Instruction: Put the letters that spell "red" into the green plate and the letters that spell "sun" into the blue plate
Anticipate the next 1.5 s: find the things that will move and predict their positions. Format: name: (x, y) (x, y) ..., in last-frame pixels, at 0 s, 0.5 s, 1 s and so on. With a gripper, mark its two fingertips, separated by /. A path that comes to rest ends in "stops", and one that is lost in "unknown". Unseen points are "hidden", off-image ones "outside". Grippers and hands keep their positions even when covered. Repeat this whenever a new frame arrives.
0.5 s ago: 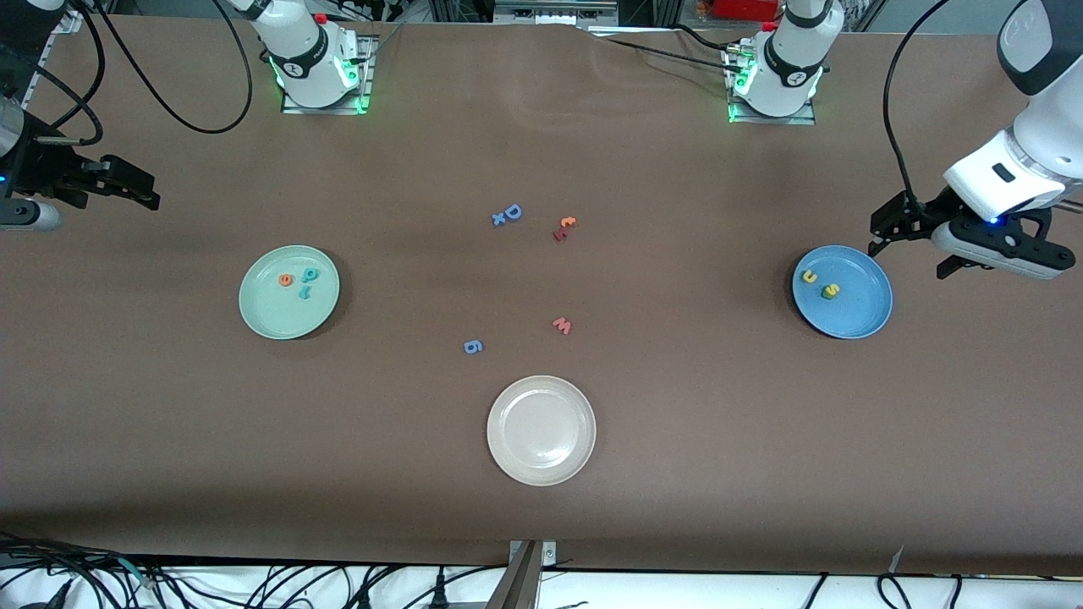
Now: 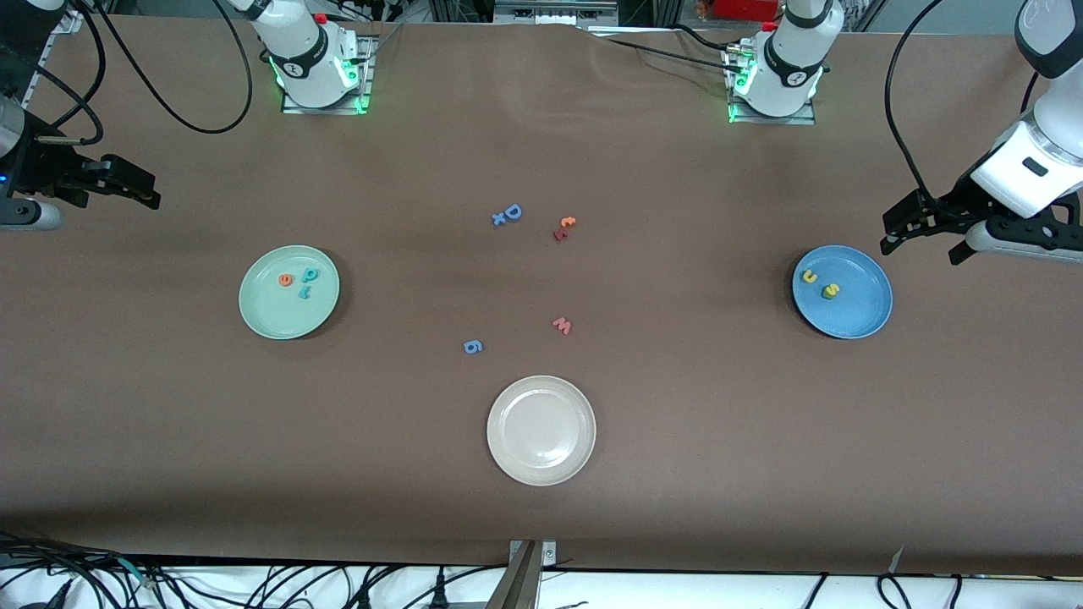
robot's left gripper: (885, 249)/(948, 258) (883, 225)/(945, 228) (871, 213)/(930, 208) (894, 214)/(956, 209)

